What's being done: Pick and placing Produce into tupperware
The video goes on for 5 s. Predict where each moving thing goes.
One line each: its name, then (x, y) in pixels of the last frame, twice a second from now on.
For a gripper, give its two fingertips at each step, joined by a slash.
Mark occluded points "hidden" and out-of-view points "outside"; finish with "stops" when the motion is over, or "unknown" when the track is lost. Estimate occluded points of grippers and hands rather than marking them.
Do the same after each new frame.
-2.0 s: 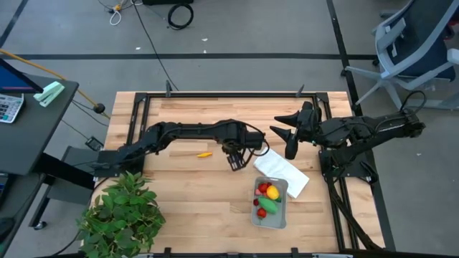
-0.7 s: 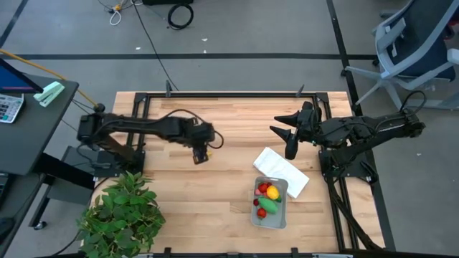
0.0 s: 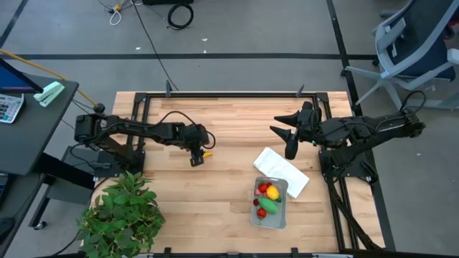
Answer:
slender yellow toy vegetable: (204, 155) (204, 155) (205, 153) (205, 154) (206, 154) hidden (238, 154) (260, 186) (268, 195) stops
robot's left gripper: (203, 144)/(205, 152) (200, 147)/(203, 154) (202, 147)/(204, 154) (205, 148)/(203, 156) (206, 153)/(204, 160) (210, 153)/(210, 154) (240, 153)/(240, 154) (262, 187)/(262, 187) (271, 190)/(270, 194) (269, 183)/(267, 190) (246, 149)/(244, 156)

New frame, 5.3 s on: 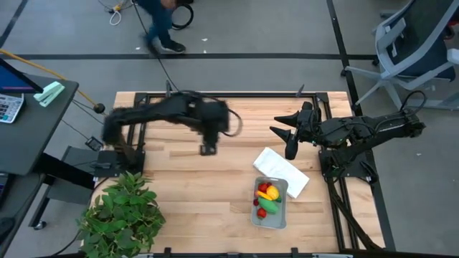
robot's left gripper: (219, 132)/(219, 139) (161, 116)/(164, 123) (154, 132)/(156, 137) (161, 131)/(163, 137) (174, 137)/(176, 143) (177, 142)/(179, 148) (178, 145)/(180, 151) stops
robot's right gripper: (270, 128)/(274, 119) (270, 130)/(274, 121) (276, 130)/(281, 123) (279, 147)/(281, 140) (280, 152)/(281, 146) stops

